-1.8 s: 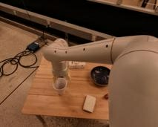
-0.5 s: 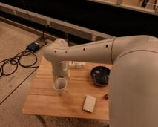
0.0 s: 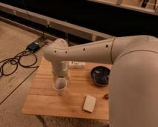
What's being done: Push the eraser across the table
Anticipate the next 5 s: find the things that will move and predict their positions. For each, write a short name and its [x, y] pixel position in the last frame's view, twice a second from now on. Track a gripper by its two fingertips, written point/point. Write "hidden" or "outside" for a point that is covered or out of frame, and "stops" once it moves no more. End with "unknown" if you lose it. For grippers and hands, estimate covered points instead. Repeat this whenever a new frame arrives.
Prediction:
robot's right gripper: [55, 83]/[71, 81] [55, 83]/[71, 81] [55, 83]/[71, 81] [55, 83]/[71, 81] [55, 83]/[71, 81] [55, 83]/[71, 81] [55, 83]/[71, 81] [57, 80]/[72, 78] [52, 74]/[66, 70] [53, 68]/[66, 65] [53, 69]/[65, 65]

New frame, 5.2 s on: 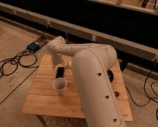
black eraser: [60, 73] [60, 73] [60, 73] [60, 73] [60, 73] [60, 73] [60, 74] [58, 75] [55, 79] [53, 82] [51, 85]
robot's right gripper: [53, 70]/[65, 66] [53, 71]/[64, 67] [53, 70]/[64, 66] [52, 69]/[62, 66] [52, 69]/[62, 65] [53, 70]/[63, 66] [53, 71]/[64, 68] [53, 74]/[64, 71] [52, 78]/[63, 74] [48, 81]/[59, 77] [46, 86]/[57, 80]

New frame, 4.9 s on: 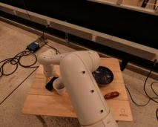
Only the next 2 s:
black eraser: [52, 84] [45, 92] [43, 94] [41, 99] [40, 102]
robot's right gripper: [46, 85]/[57, 80] [41, 90]/[53, 83] [38, 94]/[50, 87] [36, 99]/[48, 91] [34, 102]/[46, 94]

